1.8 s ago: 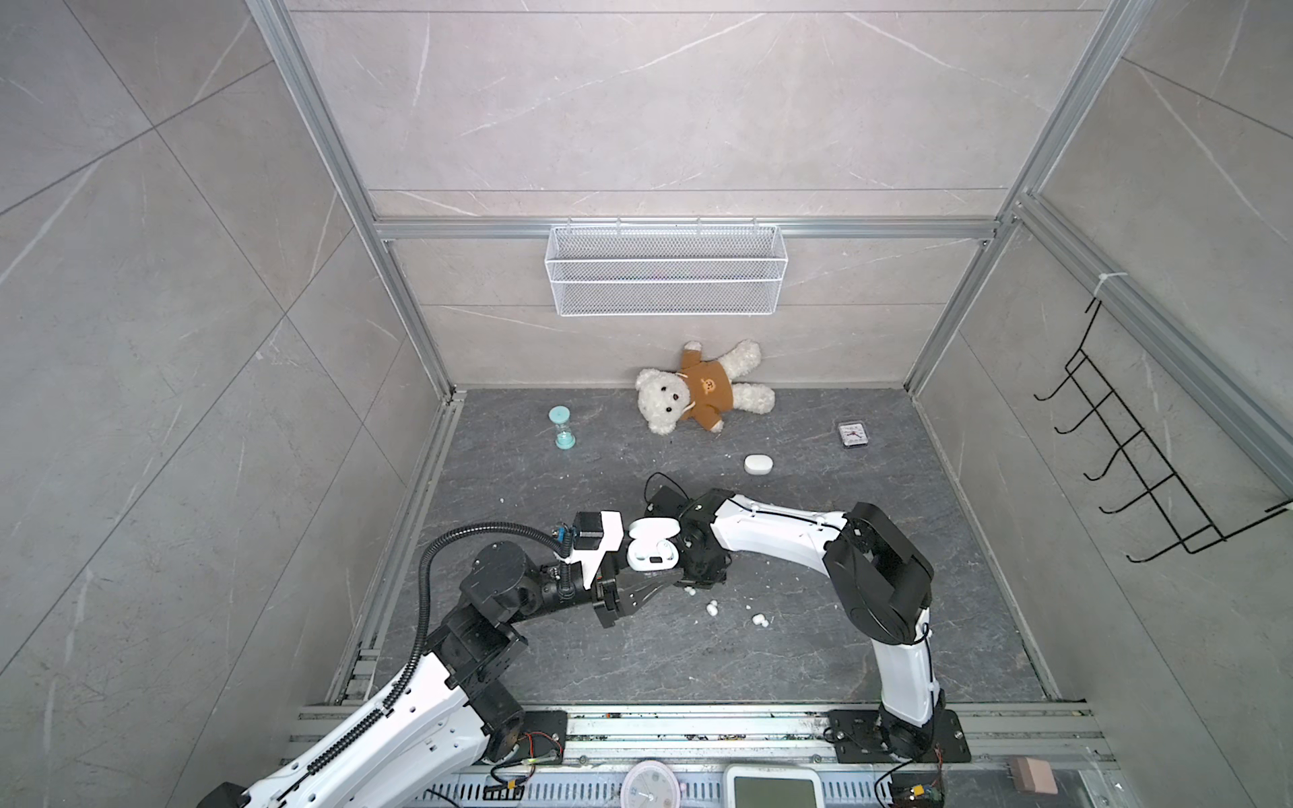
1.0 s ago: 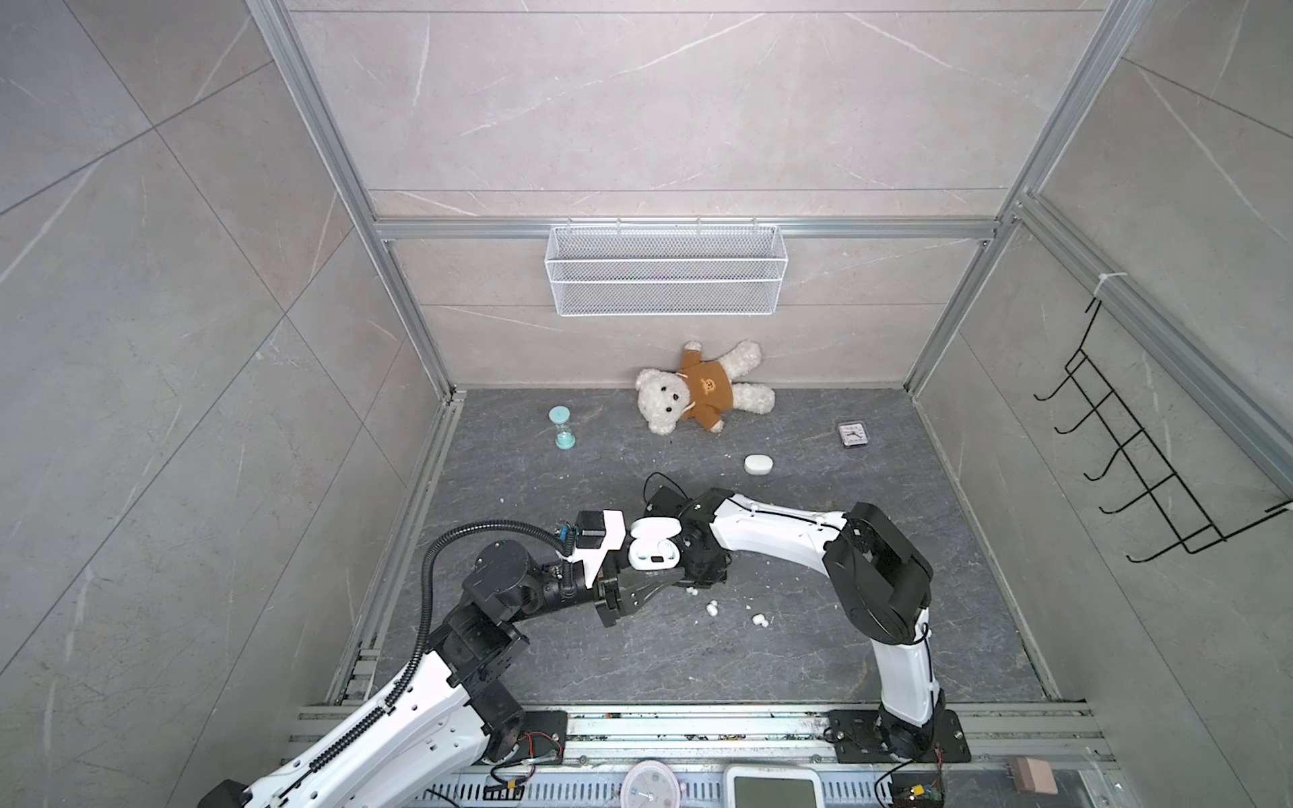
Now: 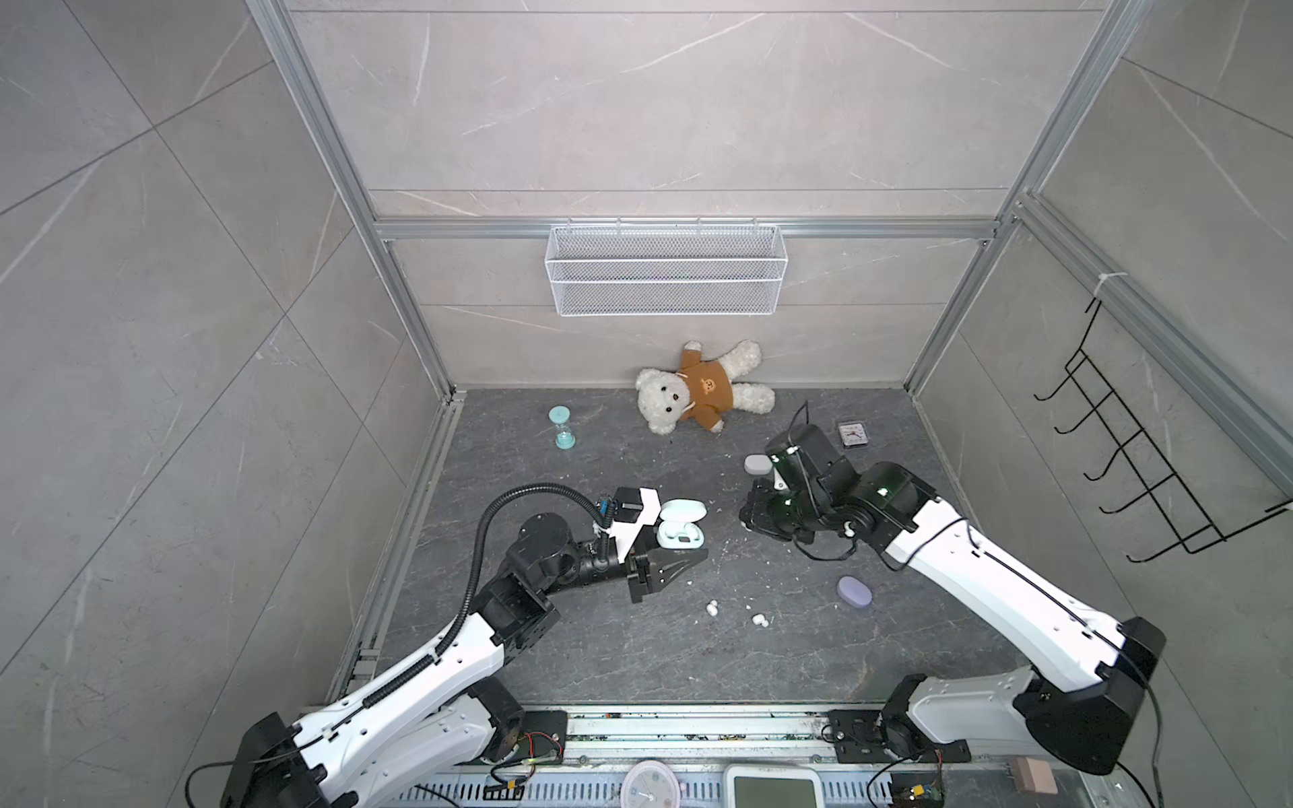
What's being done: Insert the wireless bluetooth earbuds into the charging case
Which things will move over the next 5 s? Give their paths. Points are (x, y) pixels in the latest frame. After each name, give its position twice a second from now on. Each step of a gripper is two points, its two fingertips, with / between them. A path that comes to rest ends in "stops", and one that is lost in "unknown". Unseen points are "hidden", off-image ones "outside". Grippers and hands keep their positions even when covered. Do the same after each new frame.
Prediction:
mint green charging case: (681, 525) (707, 501) stops
mint green earbud: (746, 527) (772, 491) (735, 487) (701, 489) (699, 493) hidden hidden hidden (703, 503) stops
left gripper: (707, 553)/(699, 537) (733, 531)/(725, 515) stops
right gripper: (746, 525)/(741, 517) (770, 485)/(768, 477) (733, 481)/(731, 473) (699, 483)/(699, 475) (695, 488)/(695, 480) (693, 491)/(693, 483) (693, 493)/(693, 485) (699, 495)/(699, 486) (708, 489)/(708, 477) (716, 463)/(716, 452) (713, 459)/(713, 450)

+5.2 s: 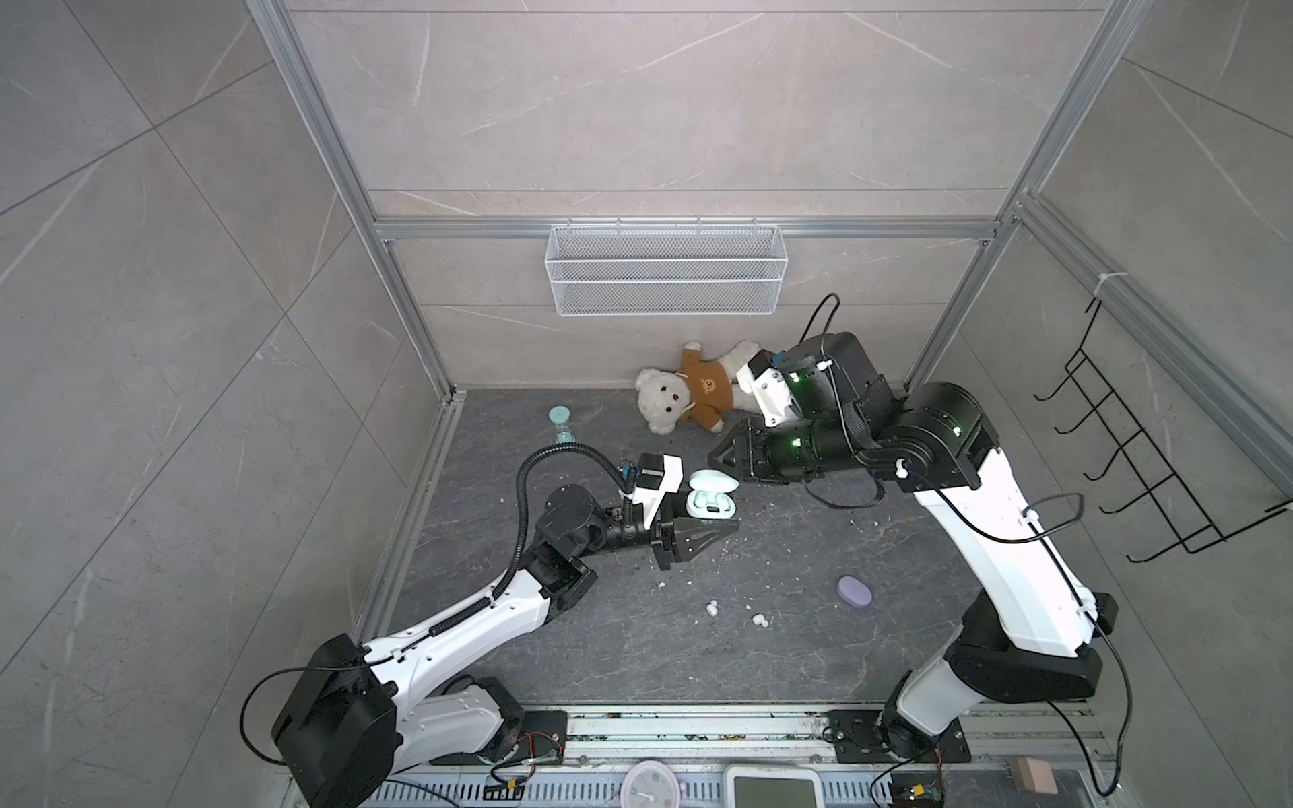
mint green charging case: (711, 497) (711, 505) (717, 518) (721, 527) (721, 527) (721, 527) (753, 537) (786, 547) (805, 576) (814, 594) hidden
left gripper: (739, 525)/(731, 509) (739, 527)/(731, 511) (744, 538)/(735, 521) (747, 547)/(737, 529) (747, 548)/(737, 528) (746, 549)/(737, 525) (733, 546)/(711, 534) (720, 542)/(684, 544) (699, 538)/(663, 539) (686, 534)/(653, 539) (681, 533)/(650, 536)
right gripper: (709, 463)/(709, 454) (715, 501)/(715, 493) (715, 510)/(705, 495) (727, 526)/(706, 512) (730, 531)/(708, 520) (731, 531)/(709, 521) (763, 542)/(738, 531) (794, 553)/(766, 541) (815, 584)/(785, 572) (828, 608)/(793, 595) (823, 596)/(788, 582)

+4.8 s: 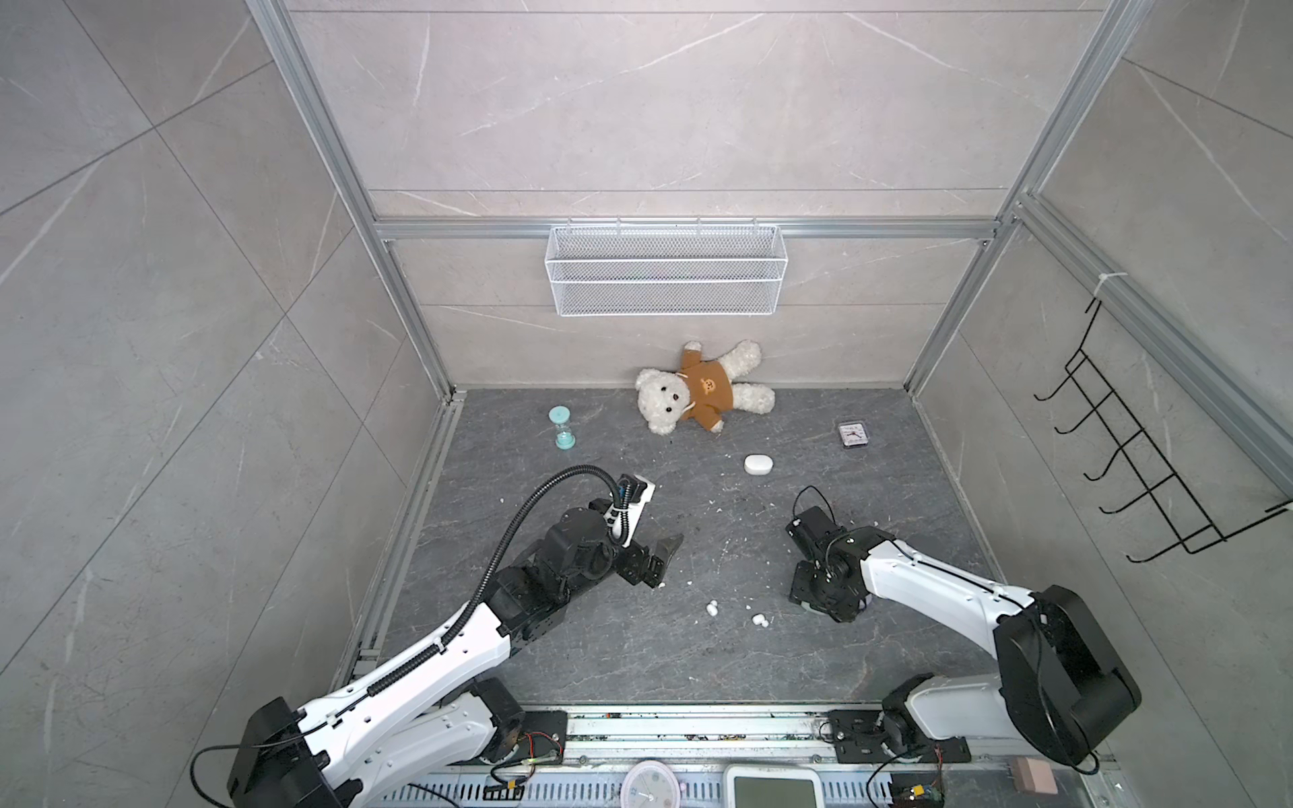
right gripper: (830, 612)/(794, 598) (812, 572)/(778, 559) (794, 531)/(762, 519) (782, 481)/(753, 470) (772, 458)/(740, 449) (771, 467)/(736, 459) (758, 479)/(719, 473) (753, 470)/(713, 467) (760, 457)/(719, 459) stops

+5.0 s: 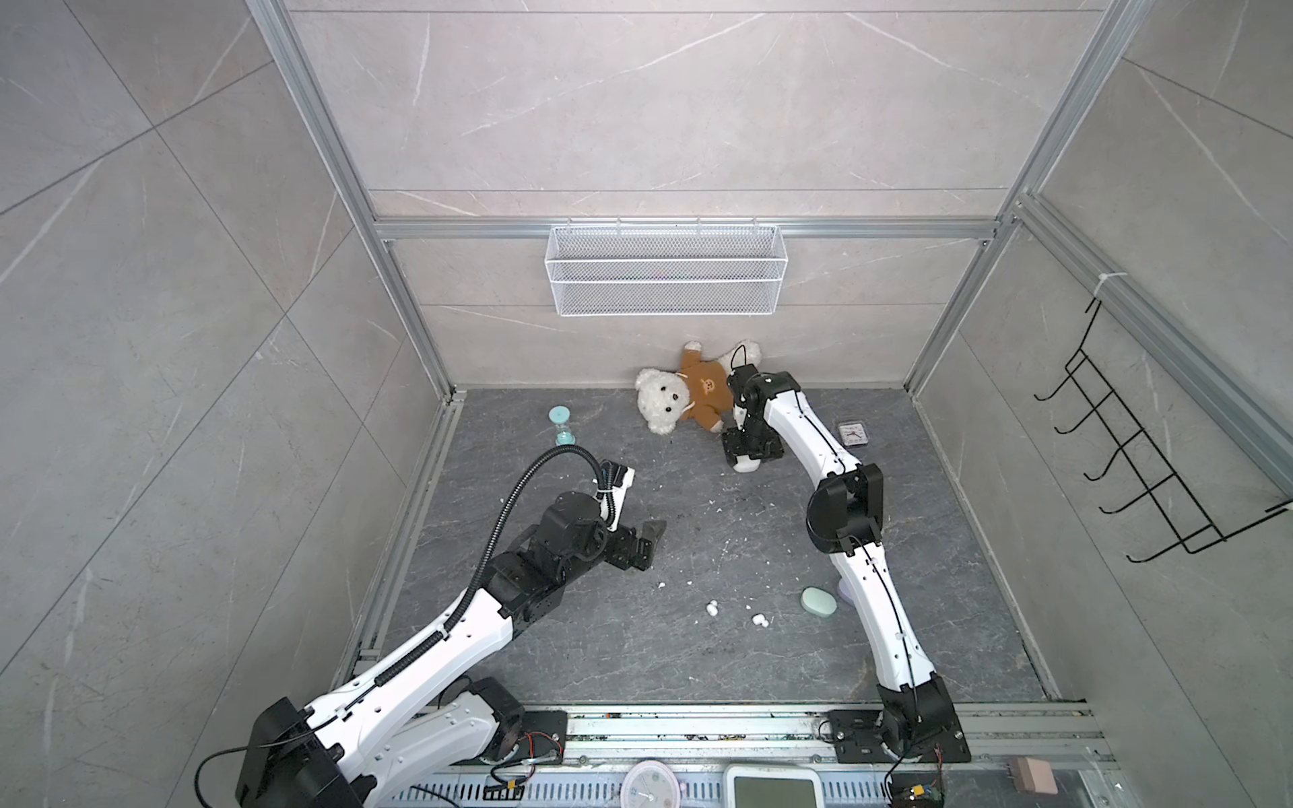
white charging case: (746, 463) (746, 463) (746, 463) (746, 466) (741, 492) (748, 516) (750, 531) stops
left gripper: (665, 521)/(642, 523) (665, 521)/(642, 523) (666, 522)/(643, 524) (670, 525)/(646, 527) (694, 539)/(667, 536) (728, 556)/(699, 547) (753, 564)/(728, 545) (762, 561)/(740, 535) (765, 557)/(744, 531) stops
right gripper: (760, 459)/(729, 461) (758, 459)/(731, 461) (758, 459)/(731, 461) (759, 462)/(731, 464) (755, 489)/(726, 489) (761, 519)/(732, 513) (762, 533)/(733, 525) stops

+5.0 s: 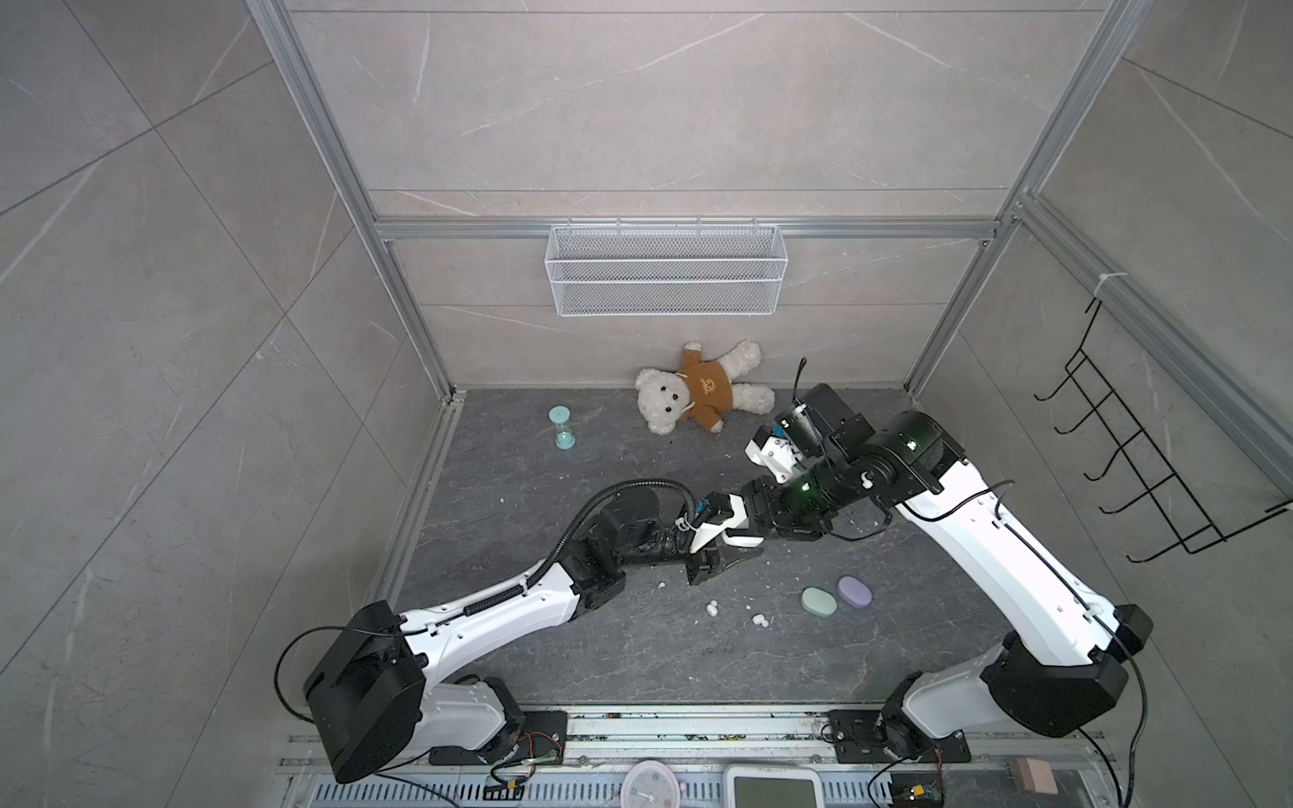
white charging case: (743, 535) (743, 535) (742, 535) (737, 540) (731, 546) (726, 549) (725, 549) (725, 548) (725, 544) (717, 545) (699, 550)
left gripper: (764, 549)/(752, 533) (764, 549)/(752, 533) (762, 551)/(750, 535) (758, 559)/(746, 542) (753, 568)/(742, 550) (750, 574)/(739, 555) (750, 574)/(739, 555) (751, 574)/(739, 555) (750, 574)/(739, 555) (741, 576)/(731, 558) (725, 577)/(713, 561)
right gripper: (758, 535)/(729, 527) (760, 535)/(729, 525) (768, 532)/(738, 515) (766, 549)/(738, 532) (761, 572)/(736, 555) (755, 586)/(733, 568) (755, 576)/(734, 554) (761, 561)/(738, 535) (763, 553)/(741, 525) (768, 562)/(739, 537) (778, 590)/(755, 569)

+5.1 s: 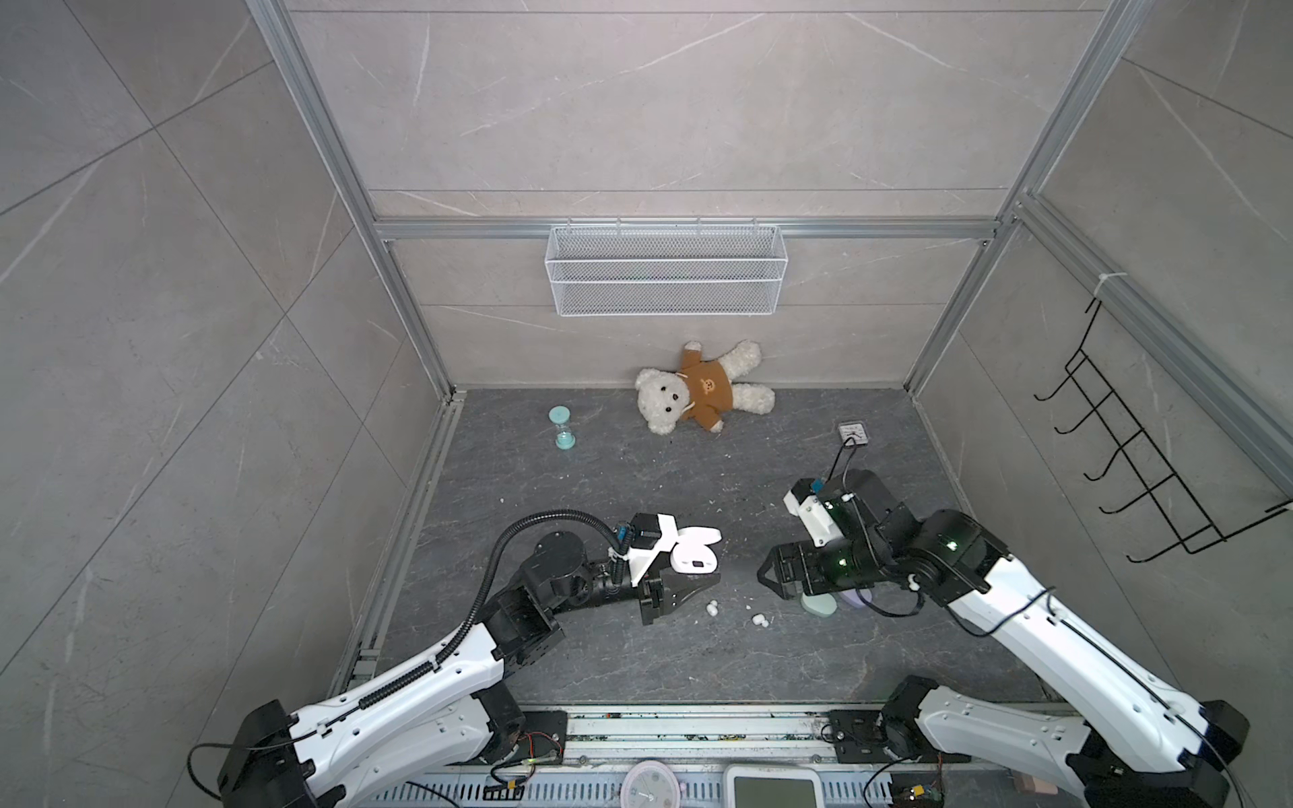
white earbud: (760, 620) (760, 620) (760, 620) (760, 620) (759, 623) (758, 624) hidden (758, 624) (756, 626) (750, 638) (751, 646)
right gripper: (780, 596)/(758, 576) (752, 612)/(729, 604) (752, 614)/(727, 610) (750, 618)/(725, 614) (753, 627)/(726, 623) (750, 633)/(723, 629) (748, 635)/(723, 631) (758, 625)/(734, 621) (752, 627)/(728, 623) (745, 637)/(721, 634) (752, 640)/(729, 635)

